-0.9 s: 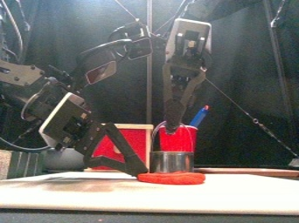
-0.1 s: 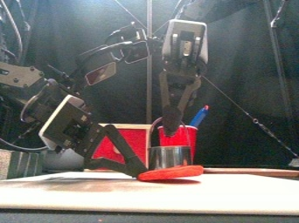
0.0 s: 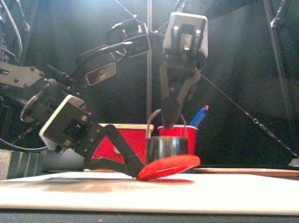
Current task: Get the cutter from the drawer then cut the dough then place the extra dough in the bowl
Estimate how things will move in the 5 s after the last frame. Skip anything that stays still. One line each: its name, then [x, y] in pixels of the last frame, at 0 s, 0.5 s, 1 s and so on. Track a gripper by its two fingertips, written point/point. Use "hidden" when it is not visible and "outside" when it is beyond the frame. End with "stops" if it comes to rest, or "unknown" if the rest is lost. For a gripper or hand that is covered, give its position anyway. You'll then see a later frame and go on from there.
round metal cutter with handle: [167, 137] [189, 117] [227, 151] [225, 155] stops
red dough ring: [169, 168] [170, 176] [164, 169] [160, 167] [150, 176] [150, 176] [150, 174] [150, 164] [133, 80] [88, 92] hidden
left gripper: [145, 171]/[140, 178] [146, 168]/[140, 174] [142, 151]/[137, 155] [145, 136]/[140, 141] [149, 129]/[139, 137] [146, 172]/[140, 173] [147, 168]/[142, 169] [148, 148]/[144, 151] [133, 67]/[130, 70] [90, 76]/[87, 79] [79, 111]/[70, 116]
right gripper: [169, 127]/[167, 129] [192, 107]/[189, 110] [228, 137]/[225, 140] [224, 135]/[221, 138] [224, 135]/[221, 138] [224, 135]/[221, 138] [224, 135]/[221, 138] [224, 135]/[221, 138] [221, 134]/[217, 137] stops

